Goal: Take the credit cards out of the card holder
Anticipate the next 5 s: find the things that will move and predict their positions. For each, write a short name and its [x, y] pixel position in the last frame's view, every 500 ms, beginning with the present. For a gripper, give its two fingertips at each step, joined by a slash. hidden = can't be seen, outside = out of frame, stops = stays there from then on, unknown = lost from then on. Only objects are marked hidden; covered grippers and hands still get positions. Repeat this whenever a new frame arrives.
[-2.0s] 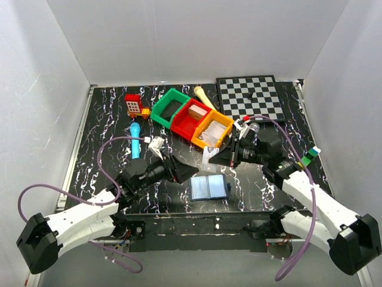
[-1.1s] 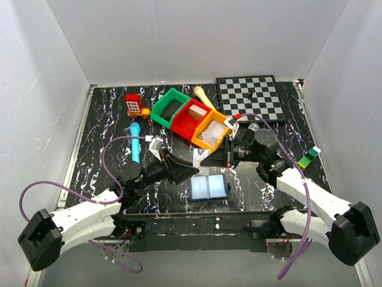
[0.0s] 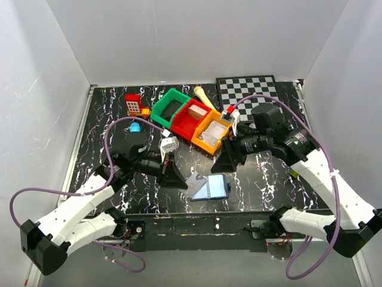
silver VIP card: [194, 185] [195, 187] [196, 188] [196, 186] [195, 176] [192, 156] [189, 155] [189, 159] [192, 167] [196, 176] [196, 176]
robot's left gripper: [188, 187]/[188, 187] [190, 189]/[190, 189] [190, 188]/[190, 188] [191, 186]/[191, 186] [174, 158]/[183, 173] [177, 157]/[182, 167] [179, 156]/[182, 164] [183, 158]/[183, 159] [187, 167]/[187, 167] [188, 175]/[188, 175] [189, 175]/[189, 175]
robot's right gripper: [211, 171]/[217, 161] [204, 182]/[208, 173] [197, 178]/[201, 172] [196, 178]/[196, 178] [199, 169]/[199, 169] [198, 150]/[198, 150] [196, 150]/[196, 150] [195, 153]/[195, 153] [203, 159]/[207, 150] [203, 170]/[206, 165] [200, 171]/[201, 168]

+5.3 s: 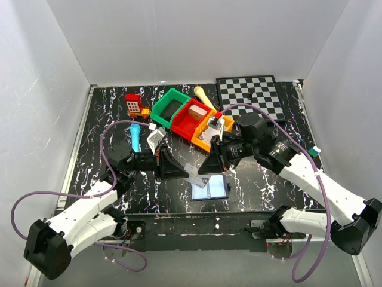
silver VIP card: [196, 176] [196, 176] [197, 174] [205, 153] [214, 127] [214, 130] [209, 137] stops
robot's left gripper: [189, 174]/[189, 174] [189, 174]/[189, 174] [190, 172]/[188, 177] [177, 154]/[182, 159] [172, 156]/[177, 159] [171, 160]/[178, 162] [173, 160]/[179, 162] stops
robot's right gripper: [198, 171]/[199, 170] [197, 171]/[198, 169] [198, 170]/[198, 170] [217, 139]/[217, 139] [216, 123]/[216, 123] [213, 126]/[213, 126] [209, 135]/[209, 135] [207, 138]/[207, 138] [209, 137]/[209, 137] [211, 134]/[211, 134] [211, 134]/[211, 134]

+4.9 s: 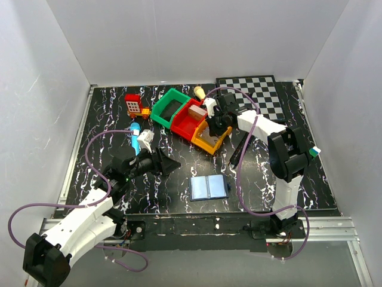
blue card holder: [209, 187] [209, 187] [209, 187] [209, 187] [209, 187] [209, 187] [209, 187] [209, 187] [205, 187] [202, 188] [201, 188]
robot's left gripper: [174, 162]/[180, 163] [174, 162]/[180, 164] [174, 162]/[181, 164] [174, 162]/[181, 164] [173, 162]/[181, 163] [168, 166]/[180, 162] [164, 171]/[178, 164] [161, 169]/[175, 161] [176, 179]/[190, 175] [193, 181]/[205, 180] [196, 183]/[208, 184]
robot's right gripper: [211, 134]/[211, 134] [212, 132]/[212, 132] [212, 132]/[212, 132] [212, 132]/[215, 130] [218, 118]/[223, 115] [217, 154]/[235, 149] [223, 182]/[236, 179] [225, 185]/[233, 184] [227, 184]/[227, 184] [222, 184]/[222, 184] [221, 185]/[221, 185]

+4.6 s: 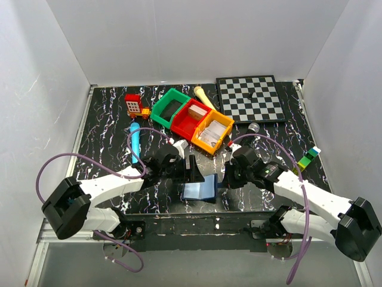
robot's left gripper: [193, 181]/[204, 180] [200, 183]/[213, 185] [197, 185]/[210, 187] [201, 184]/[214, 187] [201, 185]/[211, 187] [198, 182]/[206, 184] [196, 181]/[205, 183] [203, 183]/[208, 184] [210, 183]/[219, 187] [187, 183]/[205, 186] [190, 185]/[205, 187]

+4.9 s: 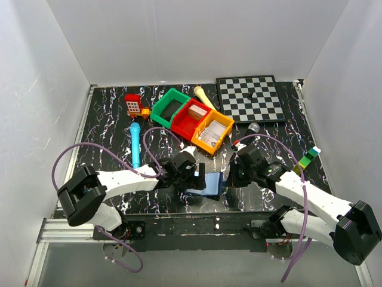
robot's left gripper: [190, 184]/[205, 186] [189, 185]/[205, 187] [196, 186]/[210, 188] [204, 186]/[216, 190] [197, 182]/[211, 185] [192, 178]/[205, 180] [198, 174]/[205, 175] [203, 182]/[204, 182] [200, 184]/[200, 184] [200, 184]/[200, 184] [197, 181]/[197, 181]
robot's right gripper: [226, 184]/[226, 184] [226, 185]/[226, 185] [226, 184]/[226, 184] [226, 184]/[226, 184] [226, 184]/[226, 184] [228, 184]/[236, 184] [222, 174]/[225, 173] [212, 183]/[213, 183] [206, 181]/[212, 182] stops

